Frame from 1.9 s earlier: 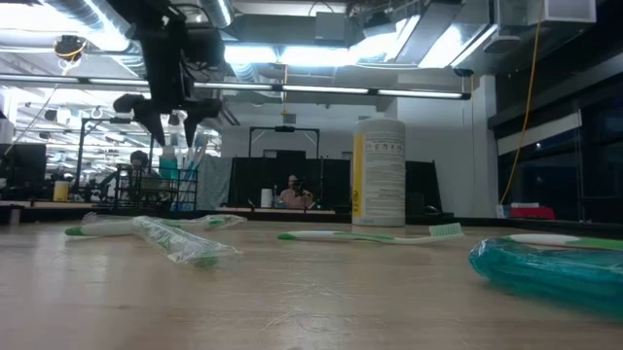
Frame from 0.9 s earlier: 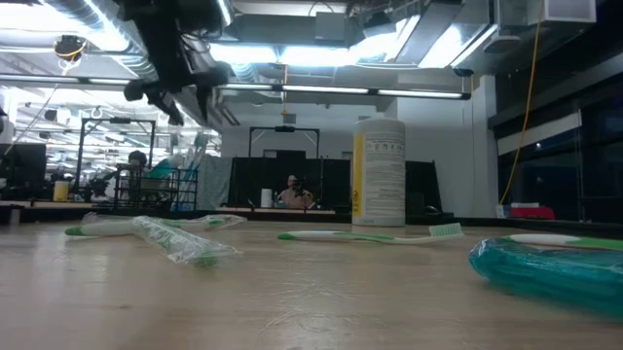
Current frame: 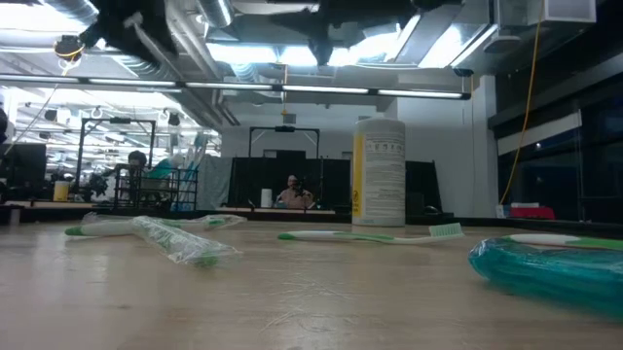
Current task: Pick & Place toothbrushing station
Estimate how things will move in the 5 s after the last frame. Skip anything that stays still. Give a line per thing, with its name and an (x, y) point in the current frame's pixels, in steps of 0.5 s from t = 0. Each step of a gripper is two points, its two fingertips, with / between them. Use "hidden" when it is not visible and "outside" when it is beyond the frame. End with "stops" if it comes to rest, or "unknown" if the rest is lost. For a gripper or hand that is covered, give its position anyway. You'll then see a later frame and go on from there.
robot's left gripper: (160, 69)/(178, 61) (174, 125)/(189, 132) (183, 147)/(194, 152) (173, 148)/(184, 154) (165, 145)/(176, 152) (156, 138)/(167, 144) (156, 128)/(168, 134) (154, 137)/(167, 147) (149, 151)/(163, 164) (148, 150)/(160, 163) (148, 160)/(156, 170)
robot's right gripper: outside/(268, 10) outside outside outside outside outside outside outside stops

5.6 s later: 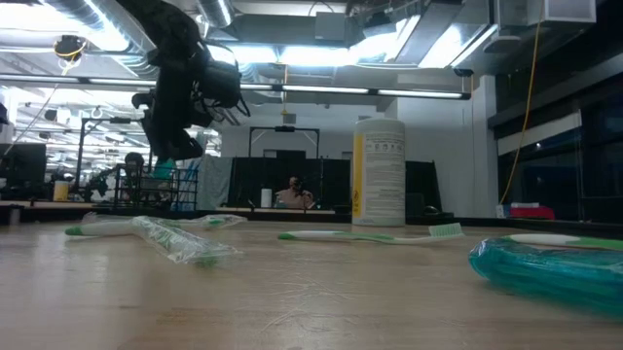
robot's left gripper: (158, 155)/(163, 162) (166, 153)/(175, 165) (174, 149)/(185, 162) (176, 149)/(186, 162) (174, 151)/(184, 163) (174, 150)/(177, 155) (173, 129)/(175, 131) (175, 134)/(187, 143) (169, 153)/(183, 164) (173, 154)/(186, 164) (170, 157)/(177, 162)

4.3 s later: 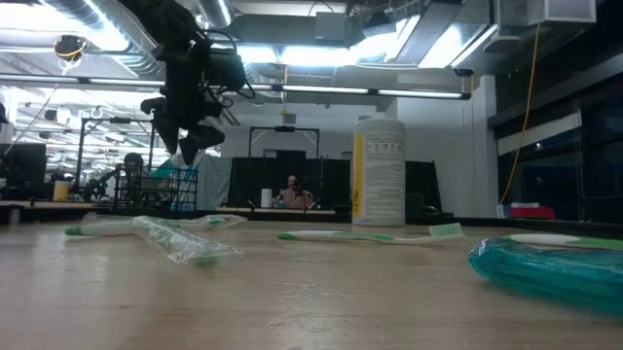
robot's left gripper: (174, 154)/(188, 164) (168, 156)/(178, 163) (177, 158)/(180, 160) (184, 117)/(194, 117) (180, 107)/(196, 100) (151, 84)/(162, 76) (190, 84)/(200, 77) (193, 61)/(195, 58) (182, 80)/(174, 81) (177, 107)/(168, 110) (175, 138)/(163, 140)

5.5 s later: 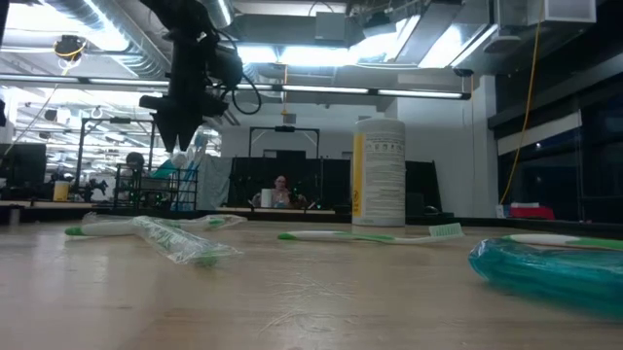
small teal mouthwash bottle: (165, 169) (165, 169) (165, 169) (165, 169) (162, 166) (189, 143) (188, 109) (176, 121) (164, 134) (159, 154) (159, 178)
robot's left gripper: (182, 151)/(170, 152) (184, 159)/(171, 161) (183, 160)/(173, 162) (184, 161)/(175, 162) (180, 161)/(176, 161) (203, 133)/(203, 134) (195, 95)/(200, 94) (173, 108)/(182, 108) (156, 118)/(165, 117) (148, 129)/(157, 128) (156, 135)/(168, 134)

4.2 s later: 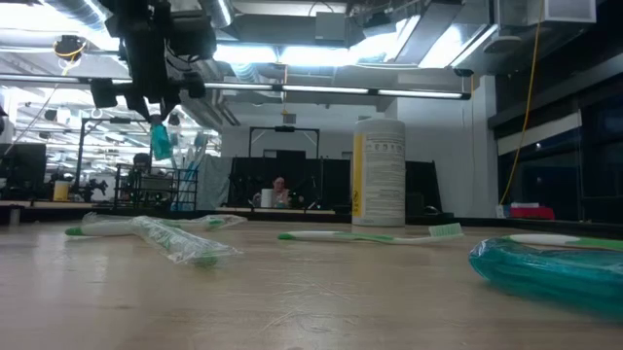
small teal mouthwash bottle: (160, 139) (159, 163) (159, 188) (160, 195) stops
green and white toothbrush: (144, 227) (144, 227) (144, 227) (144, 227) (144, 227) (144, 227) (144, 227) (153, 221) (175, 206) (227, 182) (210, 190)
clear plastic wrapper: (165, 223) (165, 223) (165, 223) (165, 223) (165, 223) (165, 223) (165, 223) (175, 215) (200, 196) (202, 130) (182, 130)
robot's left gripper: (152, 121)/(161, 119) (149, 134)/(158, 132) (159, 134)/(177, 132) (194, 93)/(209, 91) (224, 107)/(223, 97) (199, 178)/(207, 176) (219, 200)/(234, 198) (214, 224)/(227, 224) (247, 175)/(247, 175) (176, 86)/(176, 86) (178, 93)/(178, 93)

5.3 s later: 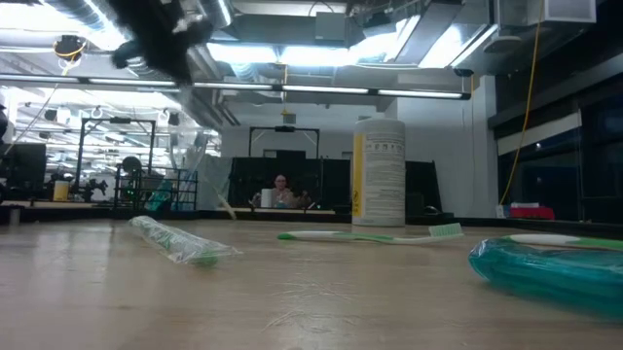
green and white toothbrush: (211, 190) (266, 216) (277, 222) (277, 222) (277, 222) (277, 222) (277, 222) (277, 222) (277, 222) (264, 183) (242, 118)
clear plastic wrapper: (191, 126) (234, 83) (246, 111) (249, 158) (253, 205) (254, 215) (254, 215) (255, 215) (254, 215) (252, 216) (250, 218)
robot's left gripper: (194, 83)/(195, 83) (233, 46)/(233, 46) (259, 39)/(264, 35) (261, 37)/(273, 23) (281, 63)/(285, 53) (281, 173)/(273, 171) (305, 209)/(296, 211) (310, 211)/(303, 214) (311, 224)/(306, 227) (308, 222)/(308, 222) (326, 91)/(326, 90)

